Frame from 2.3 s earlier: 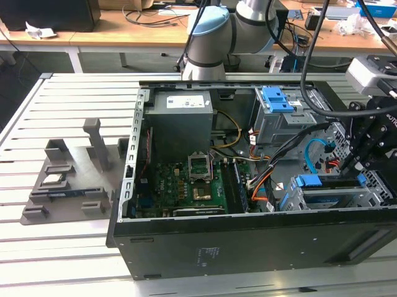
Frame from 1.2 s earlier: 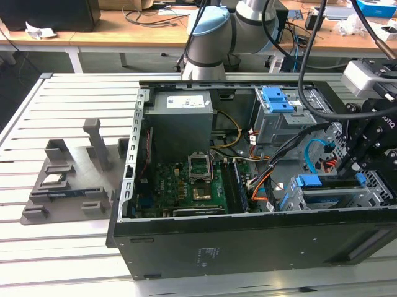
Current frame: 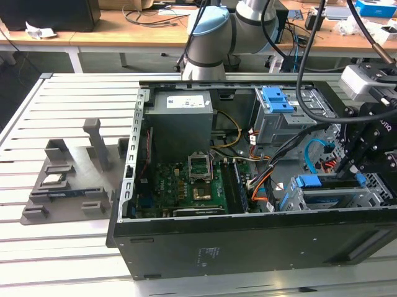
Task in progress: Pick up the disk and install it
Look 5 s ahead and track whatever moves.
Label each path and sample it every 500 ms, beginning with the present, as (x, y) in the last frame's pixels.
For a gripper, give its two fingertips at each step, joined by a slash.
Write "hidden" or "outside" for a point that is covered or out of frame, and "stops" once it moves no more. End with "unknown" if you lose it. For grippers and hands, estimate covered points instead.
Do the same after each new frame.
gripper: (349, 175)/(351, 179) (348, 175)/(351, 179) (348, 173)/(353, 180) (356, 165)/(357, 166) (363, 156)/(363, 156) (367, 151)/(367, 151) (367, 151)/(367, 151) (362, 145)/(370, 155) (348, 140)/(355, 149) (337, 143)/(343, 152) (332, 148)/(338, 158)

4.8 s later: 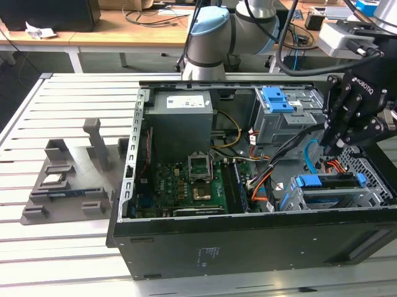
blue SATA cable: (315, 152) (315, 153) (315, 153) (316, 155) (317, 157) (320, 159) stops
gripper: (332, 148)/(339, 157) (332, 149)/(338, 157) (334, 152)/(336, 155) (336, 155)/(338, 158) (340, 164)/(342, 167) (347, 168)/(349, 171) (348, 173)/(351, 176) (346, 179)/(348, 182) (346, 172)/(348, 175) (347, 173)/(349, 176) (348, 175)/(350, 178)

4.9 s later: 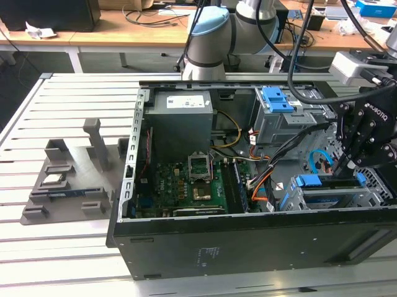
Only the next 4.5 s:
gripper: (348, 174)/(350, 177) (347, 175)/(349, 178) (347, 176)/(349, 178) (345, 175)/(347, 178) (344, 174)/(346, 177) (342, 174)/(344, 177) (342, 175)/(344, 177) (340, 173)/(344, 179) (343, 163)/(347, 169) (353, 143)/(353, 143)

